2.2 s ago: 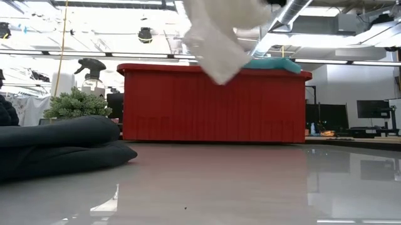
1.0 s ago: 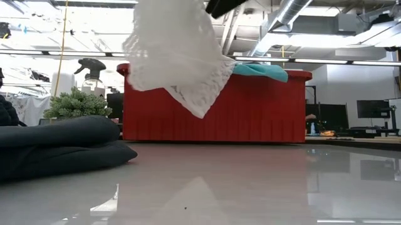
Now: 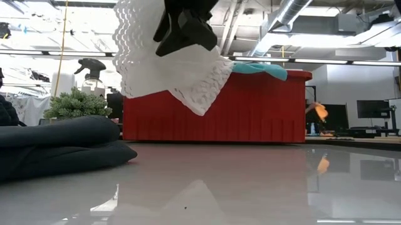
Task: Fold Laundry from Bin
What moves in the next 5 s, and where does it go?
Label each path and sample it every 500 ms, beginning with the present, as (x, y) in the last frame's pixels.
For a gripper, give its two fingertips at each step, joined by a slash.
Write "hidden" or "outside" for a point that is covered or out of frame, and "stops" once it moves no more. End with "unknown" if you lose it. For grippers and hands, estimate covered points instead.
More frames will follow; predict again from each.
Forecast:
white lace shirt: (168, 51) (173, 54) (183, 50) (199, 45) hidden hidden hidden hidden (212, 61) hidden hidden
robot's right gripper: (160, 55)/(158, 41) (171, 84)/(166, 68) (184, 6)/(184, 6) outside outside outside outside outside outside outside outside

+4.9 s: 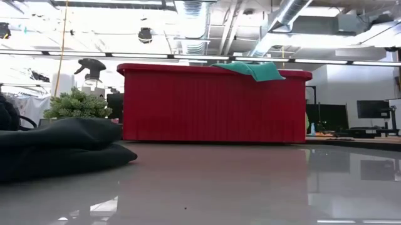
white lace shirt: hidden (241, 73) (189, 67) (140, 47) (201, 31) (239, 77) (221, 76) (208, 80) (220, 90) (209, 85) (208, 90)

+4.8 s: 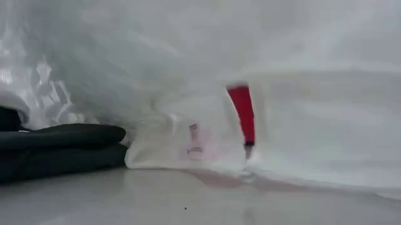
white lace shirt: (210, 88) (204, 96) (204, 104) (206, 119) (210, 137) stops
robot's left gripper: outside outside (103, 15)/(103, 15) (104, 50)/(106, 49) (122, 30)/(126, 20) (139, 71)/(139, 71) (146, 87)/(146, 87) (155, 58)/(155, 58) outside outside (95, 54)/(78, 50)
robot's right gripper: outside outside (295, 12)/(295, 12) (296, 53)/(297, 53) (291, 48)/(296, 49) (293, 68)/(293, 68) (277, 92)/(277, 92) (273, 63)/(273, 63) outside/(310, 8) outside outside

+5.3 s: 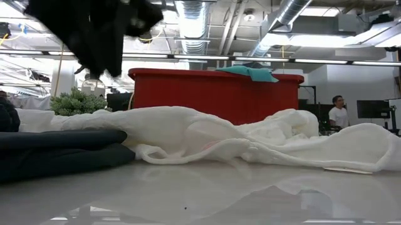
robot's left gripper: (113, 77)/(101, 77) (112, 102)/(83, 102) (131, 111)/(105, 118) (154, 110)/(141, 119) (160, 108)/(152, 114) (130, 39)/(113, 31) (110, 67)/(79, 65) (116, 68)/(90, 65) (123, 61)/(97, 57) (129, 95)/(104, 99) (162, 98)/(147, 102)
robot's right gripper: outside outside outside/(400, 24) outside/(400, 24) outside/(375, 19) outside outside outside/(376, 171) (343, 156)/(342, 156) (285, 141)/(285, 140) (257, 120)/(257, 120)

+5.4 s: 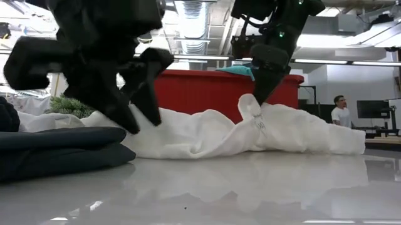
white lace shirt: (204, 132) (205, 131) (206, 130) (199, 106) (212, 80) (239, 75) (269, 76) (272, 86) (299, 87) (289, 86) (266, 85)
robot's left gripper: (157, 127)/(138, 135) (156, 155)/(139, 165) (149, 162)/(149, 163) (139, 71)/(139, 71) outside outside outside outside outside outside outside
robot's right gripper: (252, 111)/(252, 111) (250, 109)/(250, 109) (254, 105)/(254, 105) (269, 65)/(269, 65) outside outside outside outside outside outside outside

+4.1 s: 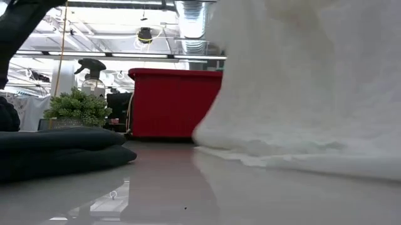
white lace shirt: (307, 86) (284, 86) (262, 85) (239, 84) (243, 72) (234, 73) (221, 78) (209, 87) (202, 116) (200, 114) (200, 112)
robot's left gripper: outside outside outside outside outside outside outside outside outside outside (145, 53)/(140, 41)
robot's right gripper: outside outside outside outside outside outside outside outside outside outside (296, 33)/(297, 34)

